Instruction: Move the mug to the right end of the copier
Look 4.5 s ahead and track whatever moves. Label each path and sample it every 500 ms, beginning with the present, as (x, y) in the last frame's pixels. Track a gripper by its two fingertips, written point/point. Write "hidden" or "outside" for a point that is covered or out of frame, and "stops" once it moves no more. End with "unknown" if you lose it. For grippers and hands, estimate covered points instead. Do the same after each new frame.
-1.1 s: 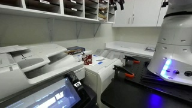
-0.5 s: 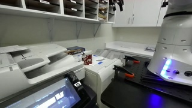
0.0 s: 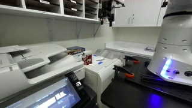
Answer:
red and white patterned mug: (87, 59) (87, 59) (87, 59) (87, 59) (88, 59) (88, 56) (93, 51) (98, 54) (101, 54) (104, 55)
gripper: (110, 27)/(102, 25) (104, 41)/(95, 41) (100, 52)/(91, 53) (95, 56)/(89, 57) (93, 57)/(91, 57) (93, 54)/(92, 54) (98, 51)/(97, 51) (103, 53)/(102, 53) (106, 52)/(105, 52) (109, 54)/(108, 54)

